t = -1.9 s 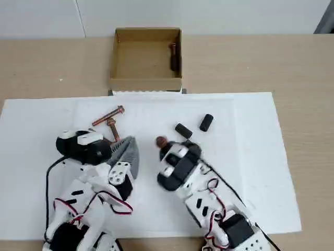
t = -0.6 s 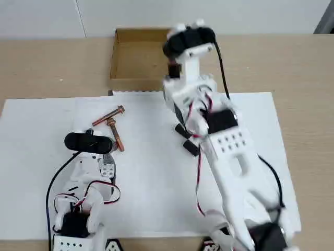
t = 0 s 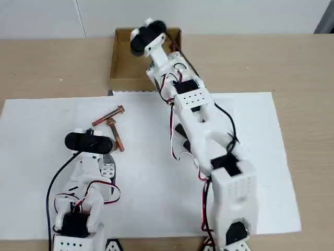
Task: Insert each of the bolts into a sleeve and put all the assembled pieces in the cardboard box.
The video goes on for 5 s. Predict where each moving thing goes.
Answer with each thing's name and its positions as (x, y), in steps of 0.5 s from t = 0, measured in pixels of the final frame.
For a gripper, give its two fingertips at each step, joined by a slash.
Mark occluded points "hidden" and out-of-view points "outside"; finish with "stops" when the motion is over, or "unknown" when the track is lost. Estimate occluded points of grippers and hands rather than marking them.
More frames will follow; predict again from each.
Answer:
right gripper: (158, 64)/(168, 60) (155, 66)/(169, 61) (155, 67)/(172, 61) (164, 69)/(182, 65) (178, 82)/(198, 81) (185, 102)/(207, 105) (187, 110)/(211, 116) (188, 112)/(212, 120) (190, 113)/(212, 122) (193, 116)/(212, 123) (196, 119)/(210, 123)

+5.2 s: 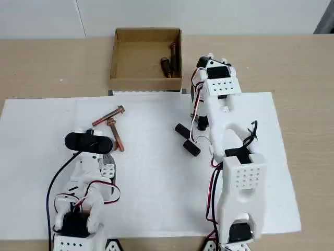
black sleeve: (203, 122) (199, 110) hidden hidden (207, 161) (208, 162) (208, 162) (208, 161) (209, 161) (206, 159) (199, 155)
left gripper: (102, 142)/(106, 142) (102, 142)/(106, 142) (95, 141)/(100, 141) (96, 129)/(101, 130) (99, 118)/(105, 122) (102, 110)/(110, 121) (105, 110)/(112, 119) (108, 100)/(113, 107) (110, 89)/(114, 95) (114, 88)/(117, 92) (119, 100)/(124, 104)
right gripper: (198, 120)/(209, 123) (193, 109)/(205, 111) (207, 112)/(218, 113) (203, 141)/(215, 140) (201, 162)/(213, 159) (202, 164)/(214, 159) (202, 164)/(214, 159) (202, 163)/(214, 159) (202, 163)/(214, 159) (200, 162)/(212, 157) (194, 158)/(205, 152)

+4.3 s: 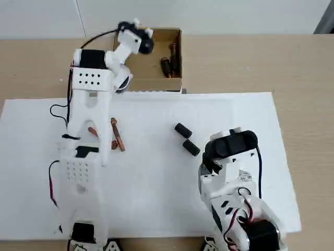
black sleeve: (209, 161) (202, 156) (195, 152) (192, 149) hidden (163, 155) (161, 157) (161, 157) (161, 157) hidden hidden
copper bolt: hidden hidden hidden (124, 125) (120, 133) (125, 133) (137, 140) (140, 137) (140, 139) (144, 142) (148, 145)
left gripper: (112, 83)/(115, 87) (117, 95)/(121, 99) (122, 108)/(127, 111) (122, 118)/(129, 120) (115, 125)/(125, 124) (115, 127)/(124, 123) (128, 133)/(137, 129) (130, 131)/(139, 126) (130, 132)/(139, 128) (134, 135)/(143, 131) (138, 138)/(147, 134)
right gripper: (202, 163)/(214, 158) (197, 160)/(208, 154) (191, 156)/(201, 149) (183, 155)/(192, 148) (171, 158)/(180, 151) (161, 160)/(169, 152) (158, 162)/(166, 154) stops

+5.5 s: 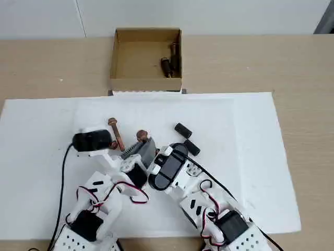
black sleeve: hidden hidden hidden hidden hidden hidden (166, 68) hidden hidden hidden (160, 72)
copper bolt: (152, 148) (157, 154) (161, 160) (168, 159) (184, 144) hidden hidden hidden hidden hidden hidden
left gripper: (142, 141)/(151, 138) (147, 146)/(155, 144) (146, 147)/(158, 146) (125, 130)/(147, 130) (103, 132)/(109, 132) (110, 141)/(115, 142) stops
right gripper: (159, 162)/(167, 154) (159, 162)/(167, 154) (159, 163)/(167, 154) (163, 160)/(171, 152) (179, 139)/(189, 132) (175, 99)/(185, 93) (160, 69)/(171, 65) (157, 69)/(168, 64) (161, 82)/(173, 77) (164, 95)/(178, 90) (167, 109)/(183, 102)

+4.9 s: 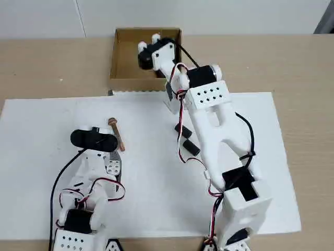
black sleeve: (183, 131) (183, 131) (183, 131) (184, 130) (185, 125) hidden hidden hidden (228, 156) (228, 153) (228, 152)
left gripper: (110, 141)/(115, 142) (110, 141)/(115, 142) (110, 141)/(115, 142) (110, 141)/(115, 142) (109, 141)/(115, 142) (108, 139)/(113, 141) (107, 135)/(113, 137) (105, 130)/(114, 133) (101, 127)/(115, 129) (101, 128)/(116, 128) (102, 132)/(116, 128)
right gripper: (167, 106)/(182, 100) (168, 118)/(184, 111) (169, 130)/(186, 123) (177, 135)/(187, 126) (181, 131)/(191, 121) (198, 137)/(208, 130) (218, 158)/(229, 153) (224, 162)/(235, 158) (223, 158)/(234, 154) (222, 155)/(234, 151) (222, 154)/(234, 150)

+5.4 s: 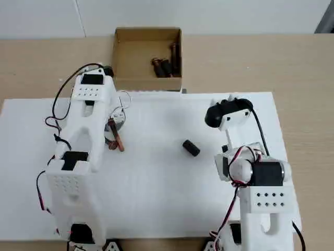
black sleeve: (228, 152) (228, 152) (230, 154) (235, 150) (229, 146) (193, 147) (181, 146) (171, 149) (168, 148) (167, 150) hidden
copper bolt: (116, 134) (114, 135) (121, 112) (134, 116) (137, 113) (135, 116) (141, 124) (148, 131) (151, 133) (155, 136) (162, 152)
copper bolt: (103, 138) (97, 144) (97, 144) hidden hidden (97, 144) hidden hidden hidden hidden (97, 144)
left gripper: (106, 139)/(118, 129) (109, 129)/(116, 128) (117, 106)/(123, 106) (131, 103)/(138, 104) (132, 102)/(142, 104) (128, 107)/(139, 105) (128, 116)/(139, 112) (134, 125)/(147, 121) (137, 126)/(149, 123) (142, 129)/(155, 126) (150, 143)/(162, 141)
right gripper: (222, 154)/(234, 150) (223, 154)/(234, 150) (225, 156)/(236, 152) (229, 152)/(241, 149) (223, 146)/(235, 143) (188, 152)/(198, 144) (177, 151)/(186, 143) (168, 153)/(176, 145) (165, 153)/(174, 144) (163, 154)/(172, 145) (161, 154)/(170, 145)

